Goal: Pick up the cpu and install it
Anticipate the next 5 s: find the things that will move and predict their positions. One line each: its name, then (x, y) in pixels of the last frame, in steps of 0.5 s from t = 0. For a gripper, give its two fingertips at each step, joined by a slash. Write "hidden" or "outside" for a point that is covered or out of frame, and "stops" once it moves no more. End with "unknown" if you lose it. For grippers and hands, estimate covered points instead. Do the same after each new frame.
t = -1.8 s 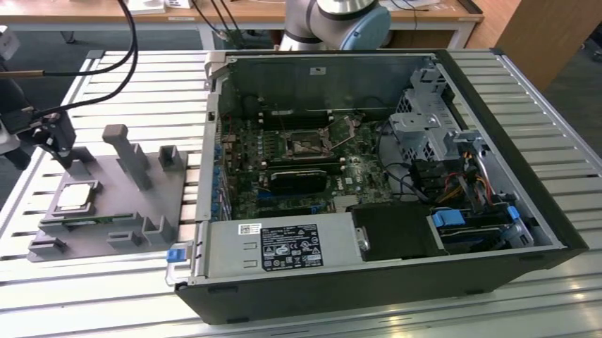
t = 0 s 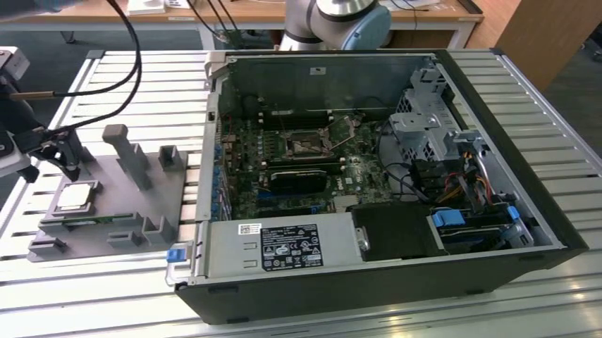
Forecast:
gripper: (78, 187)/(41, 189) (80, 192)/(43, 194) (83, 195)/(46, 197) (86, 198)/(49, 200) (88, 200)/(52, 202) (89, 201)/(53, 204) (92, 202)/(52, 205) (94, 203)/(54, 206) (95, 204)/(56, 207) stops

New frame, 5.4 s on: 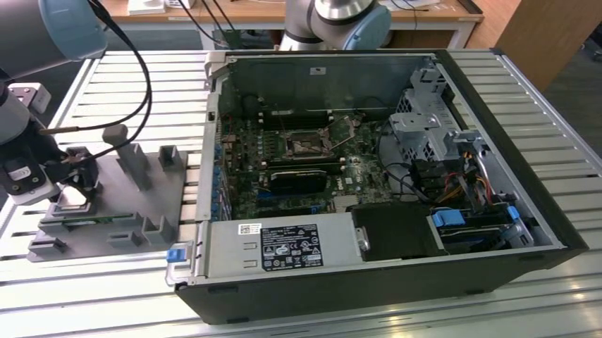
silver square CPU: (74, 196) (74, 196) (74, 196) (71, 194) (67, 190) (64, 189) (63, 188) (62, 186) stops
gripper: (94, 204)/(60, 207) (91, 205)/(64, 207) (91, 205)/(64, 207) (89, 202)/(61, 204) (86, 199)/(58, 201) (85, 198)/(57, 200) (84, 197)/(55, 199) (83, 196)/(54, 198) stops

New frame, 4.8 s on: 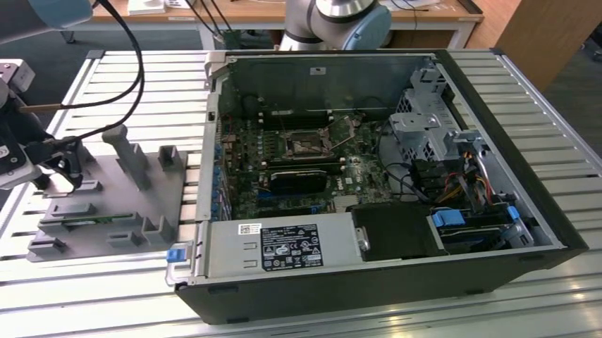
silver square CPU: (59, 183) (59, 183) (58, 182) (57, 181) (57, 181) (56, 180) (55, 178) (54, 177) (53, 176) (51, 175) (49, 173)
gripper: (80, 193)/(51, 195) (80, 192)/(50, 194) (80, 192)/(50, 194) (79, 191)/(50, 194) (79, 191)/(49, 193) (78, 190)/(48, 192) (77, 189)/(47, 191) (76, 188)/(46, 190) (75, 187)/(45, 189) (73, 185)/(43, 187) (71, 183)/(40, 185)

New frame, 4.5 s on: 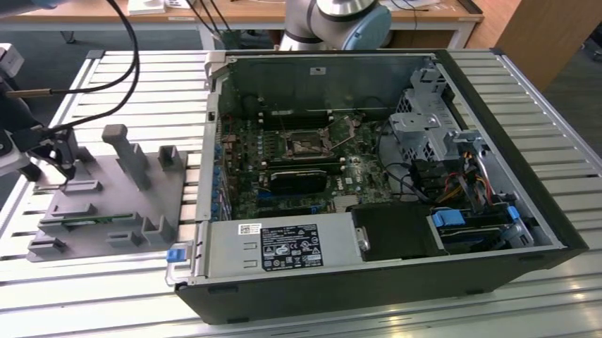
silver square CPU: (51, 175) (49, 173) (47, 171) (45, 169) (43, 167) (41, 165) (39, 163) (37, 160) (34, 157) (31, 154) (29, 152)
gripper: (73, 185)/(43, 187) (71, 183)/(40, 185) (69, 180)/(38, 182) (67, 178)/(36, 180) (66, 176)/(34, 178) (64, 174)/(32, 176) (63, 173)/(30, 174) (61, 170)/(28, 172) (57, 166)/(24, 168) (56, 164)/(22, 166) (54, 162)/(20, 164)

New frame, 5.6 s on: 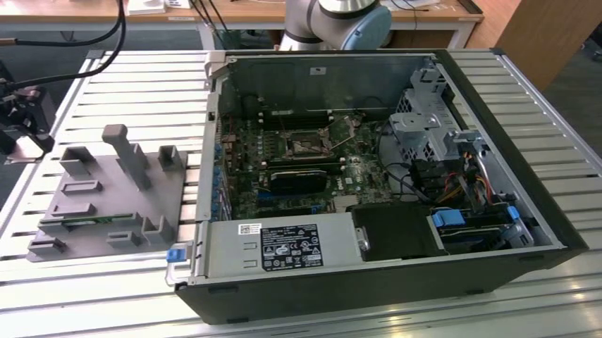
silver square CPU: (26, 149) (24, 146) (21, 143) (19, 140) (19, 137) (20, 134) (20, 132) (19, 127) (10, 116) (2, 104) (1, 98)
gripper: (52, 160)/(18, 161) (50, 157)/(15, 159) (48, 154)/(13, 156) (45, 152)/(10, 154) (43, 149)/(8, 151) (49, 149)/(14, 150) (54, 146)/(19, 148) (48, 138)/(12, 140) (39, 127)/(2, 129) (31, 117)/outside (31, 111)/outside

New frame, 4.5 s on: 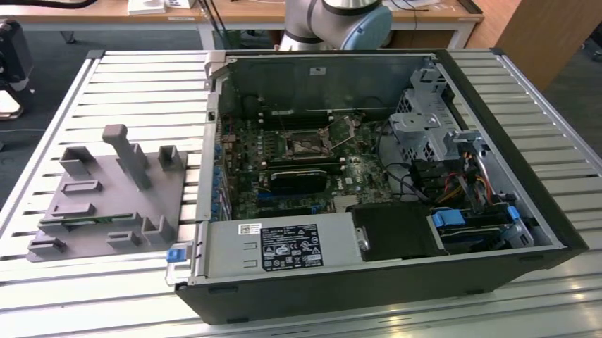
silver square CPU: (2, 104) (1, 98) (1, 91) (0, 85) (0, 78) (1, 73) (4, 70) (8, 68) (17, 66) (29, 65) (42, 65)
gripper: (31, 117)/outside (31, 111)/outside (36, 108)/outside (31, 100)/outside (28, 93)/outside (32, 89)/outside (36, 85)/outside (42, 82)/outside (48, 80)/(5, 81) (63, 80)/(20, 81) (77, 80)/(35, 80)

